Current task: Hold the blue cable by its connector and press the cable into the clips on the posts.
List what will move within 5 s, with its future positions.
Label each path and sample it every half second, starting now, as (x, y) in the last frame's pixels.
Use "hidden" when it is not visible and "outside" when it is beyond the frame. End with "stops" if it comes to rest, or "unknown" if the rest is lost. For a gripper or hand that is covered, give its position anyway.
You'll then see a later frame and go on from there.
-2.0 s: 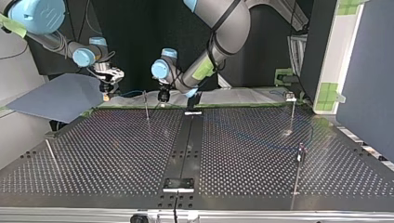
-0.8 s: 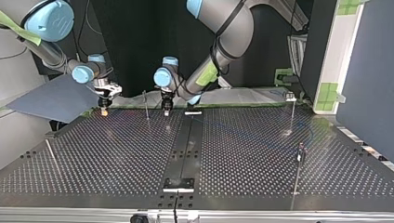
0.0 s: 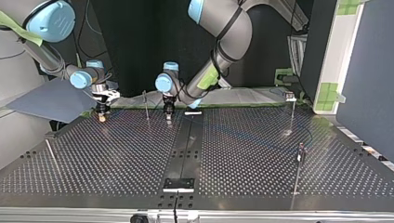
blue cable with connector: (223, 129) (222, 134) (223, 132) (224, 129) (224, 126) (224, 124) stops
robot's left gripper: (169, 118) (166, 115) (160, 116) (173, 100) (161, 96) (153, 90) (151, 89) (149, 88) (150, 87) (150, 85) (138, 79)
robot's right gripper: (106, 117) (109, 114) (111, 114) (113, 113) (113, 113) (114, 113) (114, 113) (114, 113) (116, 113) (118, 113) (119, 113)

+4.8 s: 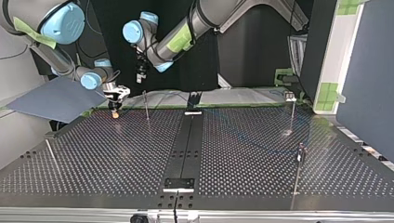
robot's left gripper: (142, 79) (139, 84) (141, 87) (153, 99) (162, 105) (168, 97) (174, 90) (180, 78) (190, 65) (197, 58) (197, 58)

